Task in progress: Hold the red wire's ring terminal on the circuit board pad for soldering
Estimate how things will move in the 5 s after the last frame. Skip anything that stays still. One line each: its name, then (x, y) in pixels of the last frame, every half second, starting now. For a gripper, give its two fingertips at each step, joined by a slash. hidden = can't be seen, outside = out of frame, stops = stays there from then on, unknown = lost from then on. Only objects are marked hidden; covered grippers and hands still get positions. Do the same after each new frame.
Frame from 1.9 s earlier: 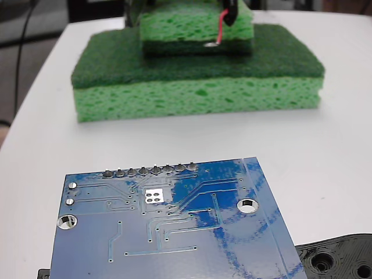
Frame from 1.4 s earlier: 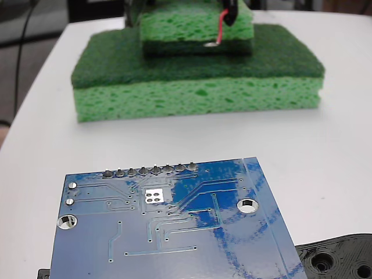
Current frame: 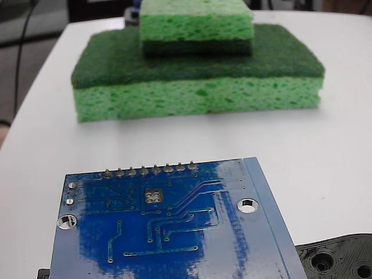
red wire with ring terminal: hidden hidden (183, 84) (170, 118) (168, 129) (166, 136) (166, 144) (166, 147) stops
black robot gripper: outside outside (21, 90)/(188, 44) (11, 120)/(174, 71) (11, 128)/(172, 82) (13, 134)/(170, 89) (15, 140)/(171, 97) (16, 142)/(171, 99) stops

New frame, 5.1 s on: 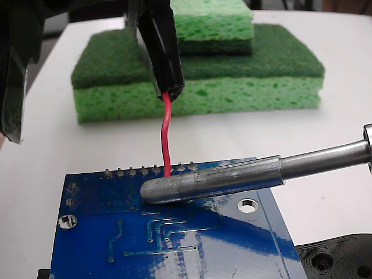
red wire with ring terminal: (164, 147) (165, 147) (167, 146) (156, 103) (186, 21) (219, 27) (239, 8) (230, 17) (226, 24) (225, 28) (225, 28)
black robot gripper: (17, 143)/(171, 99) (17, 143)/(172, 99) (17, 142)/(172, 99) (3, 108)/(165, 63) outside (123, 34)/(235, 23) outside (138, 16)/(237, 18) (137, 20)/(236, 21) (134, 24)/(234, 24) (134, 24)/(234, 24)

